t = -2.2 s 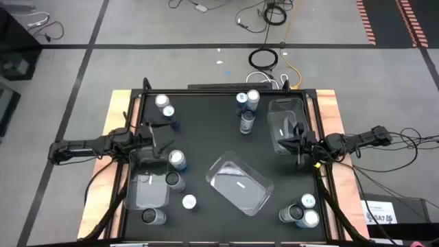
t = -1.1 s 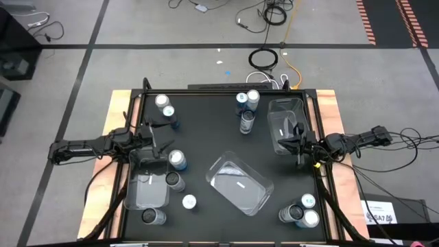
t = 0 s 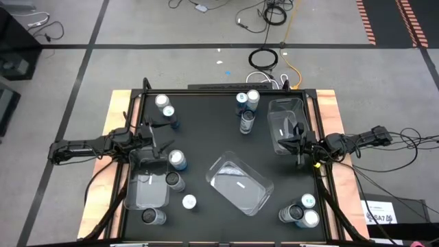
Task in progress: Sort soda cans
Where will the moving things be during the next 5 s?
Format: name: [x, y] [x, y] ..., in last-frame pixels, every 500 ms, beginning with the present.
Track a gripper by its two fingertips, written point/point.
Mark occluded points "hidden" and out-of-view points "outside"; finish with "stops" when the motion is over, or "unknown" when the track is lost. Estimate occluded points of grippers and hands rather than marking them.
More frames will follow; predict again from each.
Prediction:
robot's right gripper: [278, 142]/[278, 142] [278, 142]/[278, 142] [278, 142]/[278, 142] [278, 142]/[278, 142] [278, 142]/[278, 142] [278, 141]/[278, 141] [280, 140]/[280, 140] [280, 137]/[280, 137] [279, 127]/[279, 127] [271, 121]/[271, 121] [267, 113]/[267, 113]

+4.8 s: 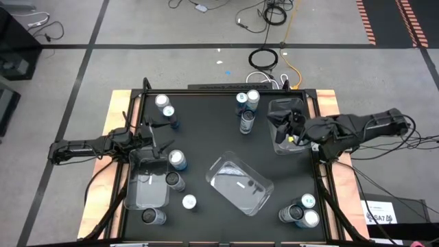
clear plastic container: [239, 183] [239, 183] [239, 183] [239, 183] [239, 183] [239, 183] [239, 183] [239, 183] [239, 183] [230, 175] [221, 153]
robot's right gripper: [267, 116]/[267, 116] [274, 113]/[274, 113] [287, 133]/[287, 133] [284, 138]/[284, 138] [268, 145]/[268, 145] [268, 142]/[268, 142] [258, 142]/[262, 139] [245, 162]/[248, 155] [245, 169]/[249, 161] [241, 163]/[242, 163] [233, 146]/[233, 146]

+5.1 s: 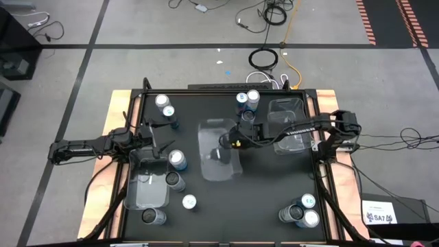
robot's right gripper: [232, 143]/[232, 143] [233, 143]/[233, 143] [233, 144]/[234, 144] [232, 145]/[235, 145] [228, 140]/[232, 139] [252, 138]/[256, 135] [288, 137]/[290, 136] [287, 135]/[288, 134] [265, 130]/[270, 128] [247, 120]/[253, 114] [244, 118]/[253, 112]

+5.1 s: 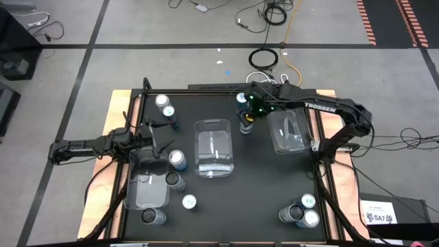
silver can with dark top: [247, 121] [247, 121] [247, 121] [247, 121] [247, 121] [247, 121] [248, 122] [250, 131] [251, 151] [251, 169] hidden
robot's right gripper: [244, 118]/[252, 113] [243, 118]/[252, 112] [243, 119]/[252, 112] [242, 119]/[253, 111] [243, 114]/[255, 107] [241, 119]/[254, 112] [244, 120]/[252, 115] [248, 125]/[256, 120] [250, 148]/[260, 142] [255, 168]/[265, 164] [274, 186]/[285, 186]

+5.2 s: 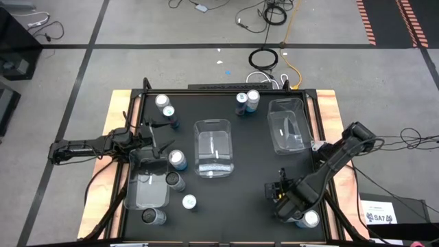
robot's left gripper: [171, 125]/[175, 141] [171, 125]/[175, 141] [171, 124]/[175, 141] [171, 124]/[175, 141] [171, 124]/[175, 141] [171, 124]/[175, 141] [170, 123]/[172, 136] [155, 111]/[161, 121] [154, 118]/[164, 124] [152, 132]/[165, 133] [167, 139]/[180, 145]
robot's right gripper: [278, 188]/[291, 188] [279, 183]/[292, 182] [276, 185]/[292, 184] [278, 184]/[294, 183] [281, 182]/[297, 181] [285, 178]/[302, 177] [283, 166]/[298, 166] [277, 152]/[292, 150] [271, 140]/[286, 135] [258, 136]/[269, 126] [258, 134]/[269, 124]

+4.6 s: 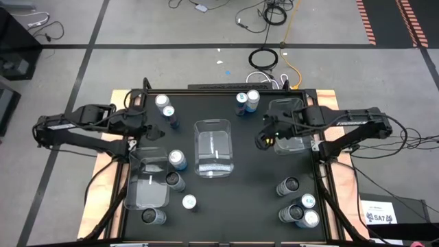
blue and white can: [178, 160] [178, 160] [178, 160] [178, 160] [178, 160] [178, 160] [179, 156] [180, 148] [181, 139] [185, 129] [188, 119]
robot's left gripper: [154, 133]/[166, 135] [170, 141]/[183, 149] [175, 148]/[186, 160] [174, 148]/[184, 162] [172, 150]/[180, 164] [173, 154]/[181, 167] [175, 152]/[182, 163] [175, 143]/[182, 154] [175, 132]/[182, 142] [181, 117]/[187, 128] [183, 105]/[189, 115]

